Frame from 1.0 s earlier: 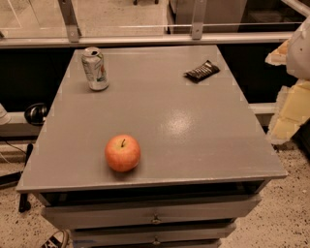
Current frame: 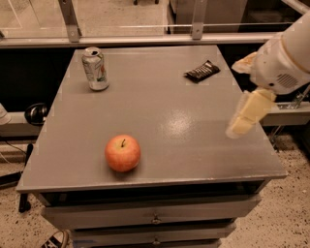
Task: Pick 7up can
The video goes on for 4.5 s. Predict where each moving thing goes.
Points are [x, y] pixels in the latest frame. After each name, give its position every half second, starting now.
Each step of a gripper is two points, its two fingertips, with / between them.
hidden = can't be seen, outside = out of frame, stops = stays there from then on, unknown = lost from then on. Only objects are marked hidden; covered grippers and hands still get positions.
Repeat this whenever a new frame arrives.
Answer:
robot gripper: [231, 135]/[233, 68] [181, 125]/[193, 69] [164, 119]/[181, 64] [154, 112]/[174, 58] [127, 97]/[152, 47] [110, 88]/[136, 42] [93, 79]/[120, 37] [87, 80]/[114, 41] [82, 80]/[106, 46] [84, 73]/[99, 52]

